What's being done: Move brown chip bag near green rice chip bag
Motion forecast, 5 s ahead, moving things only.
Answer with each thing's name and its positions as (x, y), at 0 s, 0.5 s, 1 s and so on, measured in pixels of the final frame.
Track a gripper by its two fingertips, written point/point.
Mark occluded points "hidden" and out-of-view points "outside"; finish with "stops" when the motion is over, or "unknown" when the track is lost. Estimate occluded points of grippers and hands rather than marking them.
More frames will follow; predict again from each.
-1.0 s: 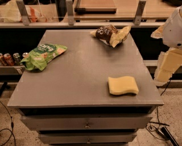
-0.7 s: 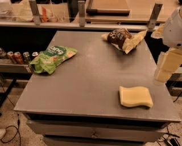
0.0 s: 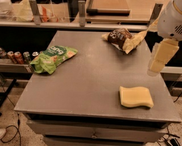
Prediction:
brown chip bag: (125, 40) (125, 40) (125, 40) (125, 40) (125, 40) (125, 40) (126, 40) (126, 40) (126, 39) (126, 38) (124, 34)
robot gripper: (152, 74)/(147, 31) (134, 63)/(134, 27) (116, 52)/(122, 23) (114, 48)/(124, 24) (116, 42)/(129, 24) (120, 44)/(135, 28) (124, 46)/(141, 33) (129, 46)/(141, 36) (131, 45)/(138, 40) (132, 43)/(137, 39) (132, 37)/(137, 33)

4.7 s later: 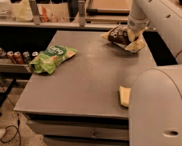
brown chip bag: (125, 38) (124, 32) (122, 27) (117, 24) (105, 21) (88, 22) (73, 26) (61, 28) (56, 26) (52, 24) (51, 25)
robot gripper: (132, 42)/(137, 37) (132, 34)/(137, 30) (131, 29)/(136, 25) (127, 25)/(132, 21) (117, 22)/(122, 18) (101, 23)/(105, 19) (85, 25)/(90, 21) (73, 27)/(78, 23) (68, 26)/(73, 22) (64, 24)/(69, 20) (63, 25)/(68, 21)

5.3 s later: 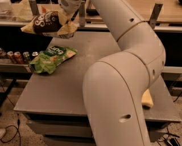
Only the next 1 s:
brown chip bag: (51, 25) (53, 30) (59, 38)
robot gripper: (62, 25)/(67, 22) (59, 28)/(69, 21) (55, 31)/(71, 21)

